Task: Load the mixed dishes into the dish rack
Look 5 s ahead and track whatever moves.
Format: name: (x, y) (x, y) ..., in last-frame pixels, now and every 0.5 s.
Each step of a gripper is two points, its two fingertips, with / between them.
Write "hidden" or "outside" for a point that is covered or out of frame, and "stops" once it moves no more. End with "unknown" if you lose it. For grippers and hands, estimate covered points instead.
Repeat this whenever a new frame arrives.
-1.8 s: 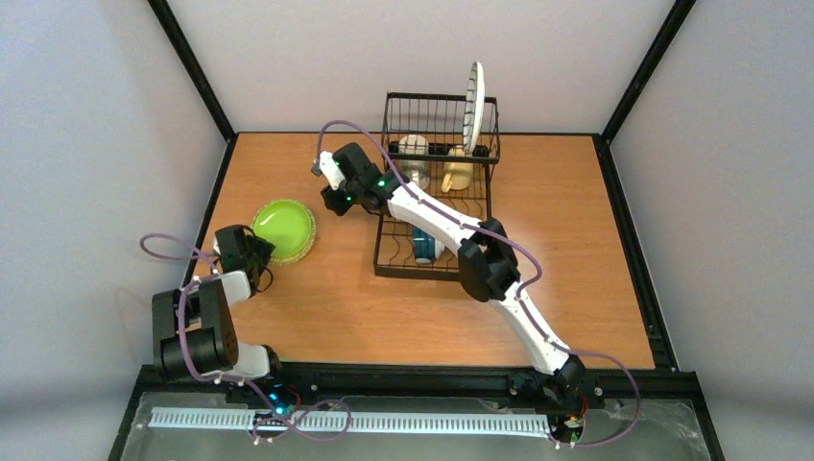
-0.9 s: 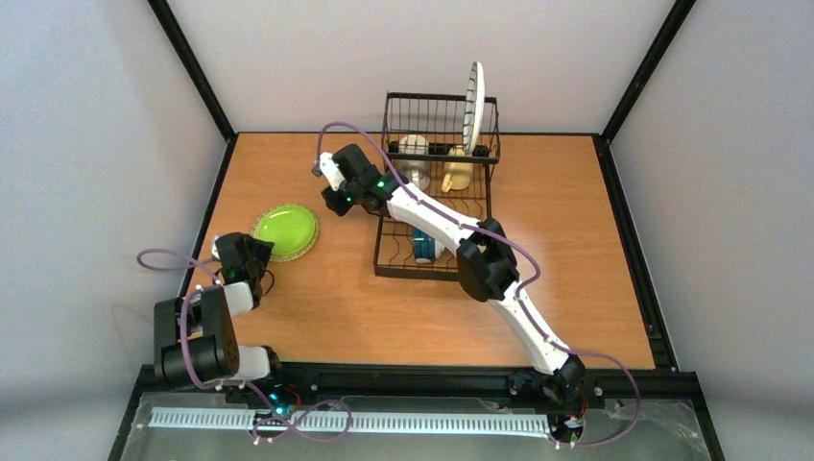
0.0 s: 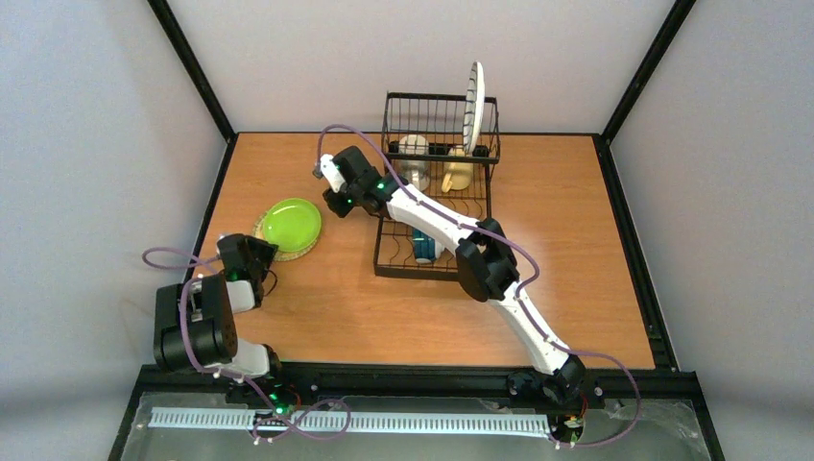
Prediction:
green plate: (291, 225) (289, 218) (292, 208) (297, 200) (300, 200) (302, 201) (310, 206) (314, 206) (317, 203) (318, 204) (322, 193)
left gripper: (277, 246)/(273, 251) (275, 238)/(271, 244) (275, 228)/(271, 233) (278, 221)/(274, 226) (279, 221)/(276, 225) (280, 222)/(278, 226) (286, 226)/(284, 231) (290, 224)/(288, 229) (294, 220)/(292, 226) (294, 219)/(290, 225) (283, 210)/(278, 219)
right gripper: (324, 200)/(336, 215) (321, 195)/(333, 212) (316, 191)/(327, 206) (316, 188)/(325, 200) (319, 187)/(328, 199) (321, 188)/(330, 199) (327, 189)/(335, 198) (325, 191)/(333, 197) (323, 192)/(331, 197) (325, 190)/(331, 195) (330, 180)/(334, 183)

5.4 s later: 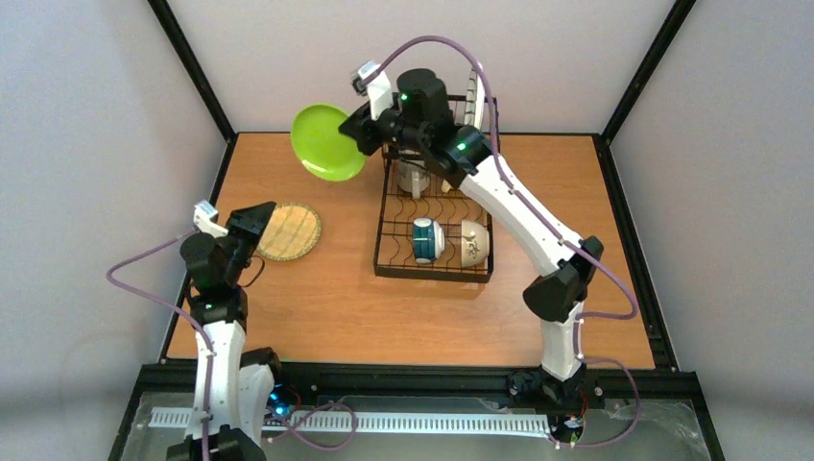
green plate: (328, 141) (380, 87) (449, 53) (490, 40) (510, 44) (506, 71) (499, 93) (493, 108) (491, 115) stops
left gripper: (276, 202)/(271, 213) (279, 202)/(272, 213) (284, 209)/(276, 220) (287, 212)/(279, 225) (290, 215)/(282, 227) (293, 216)/(284, 229) (295, 216)/(286, 228) (296, 215)/(287, 227) stops
right gripper: (338, 129)/(343, 134) (393, 93)/(393, 99) (445, 69)/(449, 72) (482, 61)/(487, 62) (502, 64)/(507, 65) (501, 80)/(506, 82) (496, 95)/(501, 96) (491, 106)/(496, 107) (490, 112)/(495, 113) stops

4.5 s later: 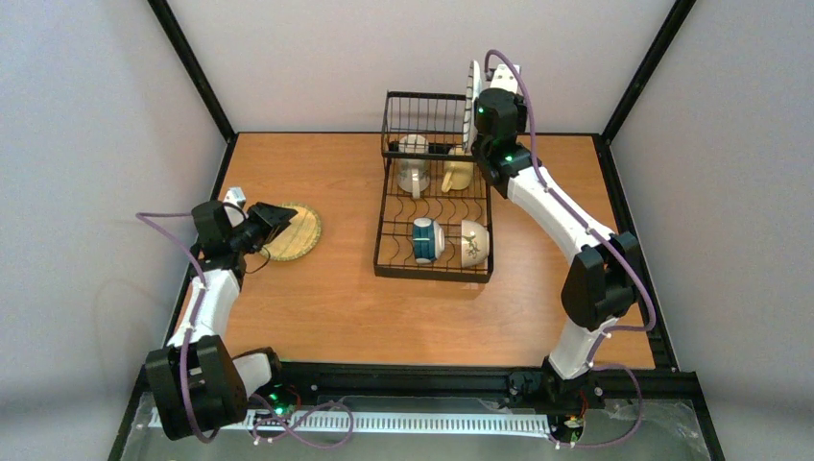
right gripper: (490, 113)/(497, 115) (489, 111)/(497, 116) (489, 109)/(497, 117) (491, 105)/(499, 115) (500, 100)/(505, 113) (504, 103)/(509, 116) (500, 109)/(505, 122) (495, 112)/(501, 125) stops

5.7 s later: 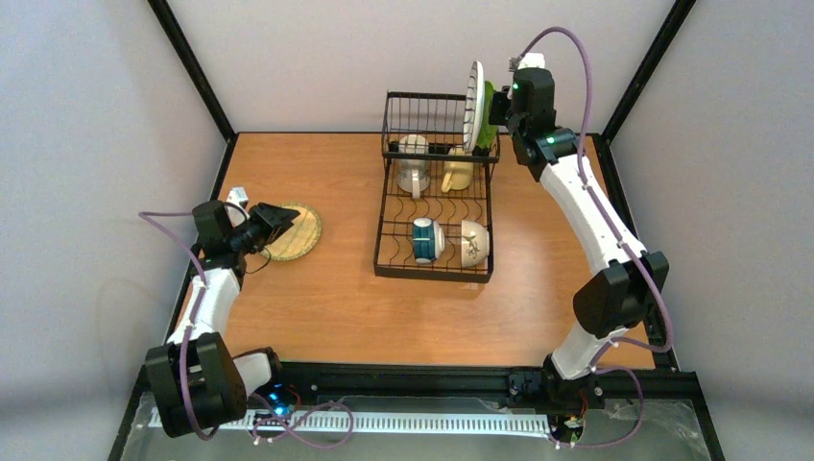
right gripper: (490, 110)/(493, 122) (487, 111)/(491, 123) (483, 112)/(488, 124) (481, 113)/(486, 126) (479, 115)/(485, 127) (478, 115)/(486, 126) (477, 115)/(488, 123) stops

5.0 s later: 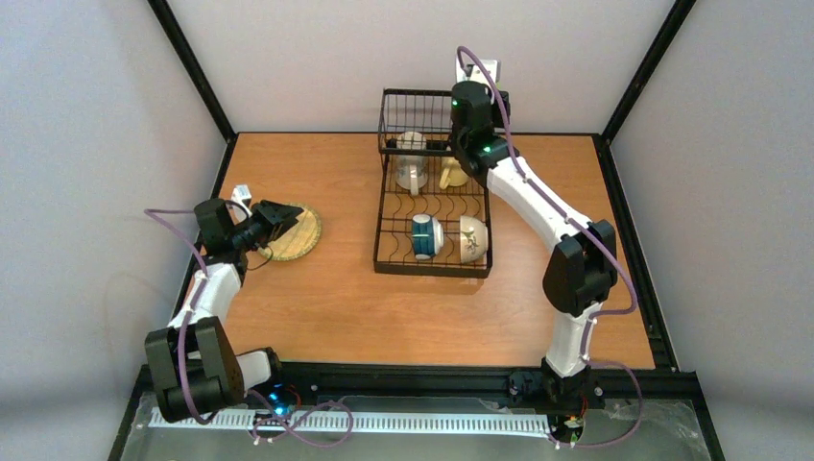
left gripper: (303, 209)/(296, 220) (303, 209)/(296, 220) (303, 209)/(296, 220) (303, 209)/(296, 220) (303, 209)/(296, 220) (301, 207)/(295, 219) (297, 206)/(290, 218) (291, 205)/(283, 218) (285, 204)/(276, 218) (266, 213)/(257, 229) (258, 230)/(252, 248)
right gripper: (471, 113)/(486, 117) (463, 114)/(478, 117) (455, 116)/(471, 120) (456, 116)/(471, 120) (460, 114)/(475, 118) (466, 111)/(481, 116) (462, 109)/(475, 116) (452, 107)/(462, 117) (443, 105)/(449, 119) (391, 119)/(399, 135) (350, 147)/(362, 161)

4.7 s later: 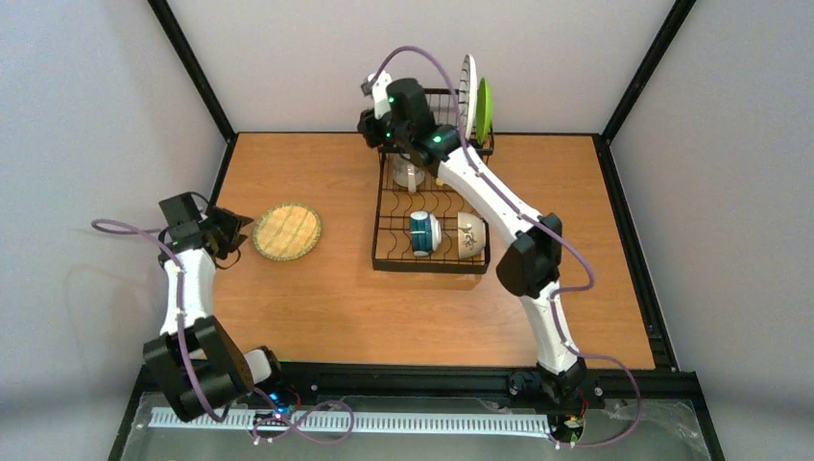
left gripper: (254, 219)/(247, 237) (261, 238)/(256, 256) (255, 238)/(250, 257) (249, 237)/(243, 256) (256, 248)/(249, 269) (261, 260)/(257, 279) (265, 257)/(262, 276) (263, 246)/(263, 266) (265, 241)/(265, 262) (268, 237)/(267, 257) (273, 235)/(270, 253)
right gripper: (359, 129)/(369, 145) (343, 159)/(357, 172) (324, 181)/(338, 193) (319, 182)/(333, 195) (314, 188)/(328, 204) (305, 200)/(319, 216) (305, 204)/(319, 220) (305, 209)/(319, 225) (306, 216)/(319, 232) (306, 220)/(319, 237) (305, 223)/(318, 240)

